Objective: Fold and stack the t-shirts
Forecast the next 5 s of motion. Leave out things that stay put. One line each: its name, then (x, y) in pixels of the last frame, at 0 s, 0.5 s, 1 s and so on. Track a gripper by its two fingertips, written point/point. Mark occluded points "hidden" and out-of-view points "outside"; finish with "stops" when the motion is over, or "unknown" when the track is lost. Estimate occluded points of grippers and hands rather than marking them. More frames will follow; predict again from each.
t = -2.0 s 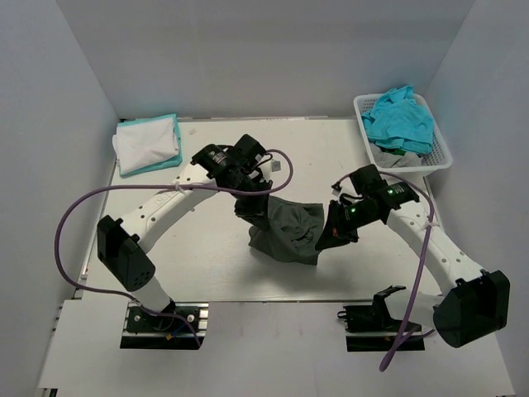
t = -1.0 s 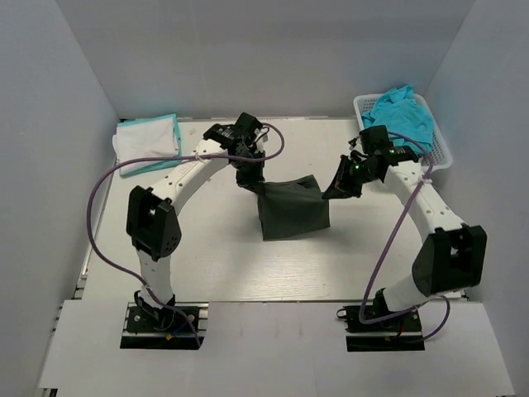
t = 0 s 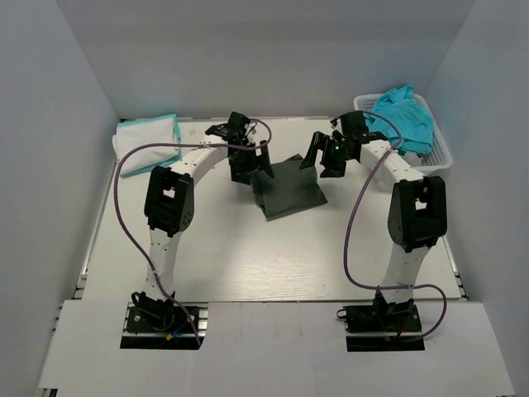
dark gray t-shirt: (287, 188) (287, 188) (287, 221) (286, 224) (286, 224) (286, 224) (286, 224) (287, 224) (286, 219) (284, 217) (277, 214)
robot's left gripper: (251, 183)/(273, 176) (268, 183)/(289, 176) (243, 233)/(267, 228) (246, 192)/(271, 189) (249, 193)/(267, 193) (254, 196)/(266, 196) (262, 199)/(262, 199) (263, 201)/(263, 201) (262, 189)/(262, 189) (251, 192)/(251, 192) (237, 195)/(237, 195)
robot's right gripper: (300, 168)/(319, 175) (291, 192)/(309, 199) (291, 236)/(310, 241) (303, 215)/(325, 219) (316, 204)/(339, 211) (317, 205)/(340, 213) (310, 202)/(330, 209) (315, 200)/(315, 200) (317, 190)/(317, 190) (312, 188)/(312, 188) (298, 182)/(298, 182)

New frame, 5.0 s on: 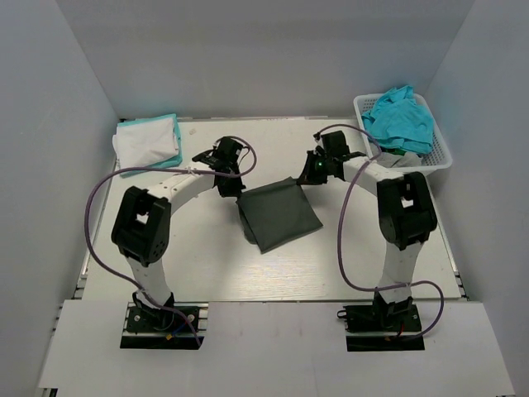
dark gray t-shirt: (278, 214) (270, 210) (269, 210) (270, 210) (280, 205) (273, 203) (235, 187) (198, 150) (173, 127) (153, 131) (150, 134)
robot's left gripper: (238, 194)/(238, 194) (221, 194)/(238, 188) (222, 218)/(245, 207) (240, 223)/(261, 213) (253, 218)/(265, 212) (253, 207)/(253, 207) (217, 183)/(217, 183) (185, 141)/(185, 141) (160, 118)/(160, 118) (140, 129)/(140, 129) (117, 130)/(143, 131)
robot's right gripper: (298, 182)/(298, 182) (289, 169)/(300, 172) (288, 181)/(306, 186) (294, 189)/(312, 195) (302, 185)/(321, 192) (312, 189)/(331, 196) (317, 187)/(337, 194) (317, 185)/(337, 193) (317, 175)/(337, 182) (314, 171)/(334, 180) (311, 167)/(331, 177)

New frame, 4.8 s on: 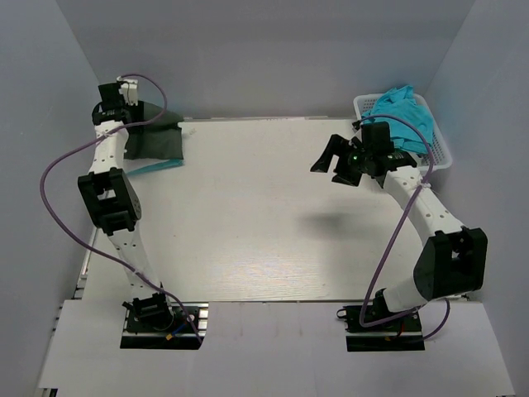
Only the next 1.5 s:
dark gray t-shirt: (149, 131) (151, 138) stops
robot's left gripper: (123, 127)/(141, 129) (103, 131)/(129, 127) (139, 148)/(162, 139) (168, 196)/(192, 186)
robot's right gripper: (312, 169)/(332, 178) (310, 168)/(329, 178) (313, 174)/(333, 183) (323, 203)/(343, 209)

